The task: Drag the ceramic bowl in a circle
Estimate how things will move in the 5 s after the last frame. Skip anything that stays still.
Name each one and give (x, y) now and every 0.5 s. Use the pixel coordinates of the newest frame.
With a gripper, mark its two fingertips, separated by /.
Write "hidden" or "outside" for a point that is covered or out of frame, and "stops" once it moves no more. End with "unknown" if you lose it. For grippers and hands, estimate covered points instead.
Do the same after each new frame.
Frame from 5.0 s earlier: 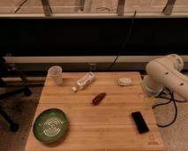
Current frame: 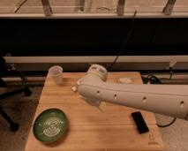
robot's right gripper: (102, 111)/(81, 100) (99, 110)/(77, 102) (95, 111)/(73, 104) (91, 112)/(69, 107) (88, 113)/(66, 110) (85, 114)/(64, 112) (83, 115)/(62, 114) (82, 115)/(60, 116) (82, 116)/(60, 118) stops

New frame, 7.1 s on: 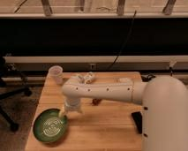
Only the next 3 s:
green ceramic bowl: (51, 126) (51, 126) (54, 123) (57, 121) (60, 119) (64, 116) (66, 115)
robot's right gripper: (81, 116)/(61, 119) (81, 118)/(60, 121) (78, 121)/(60, 125) (72, 123)/(66, 124) (71, 121)/(70, 121) (77, 116)/(76, 116) (81, 112)/(79, 112)

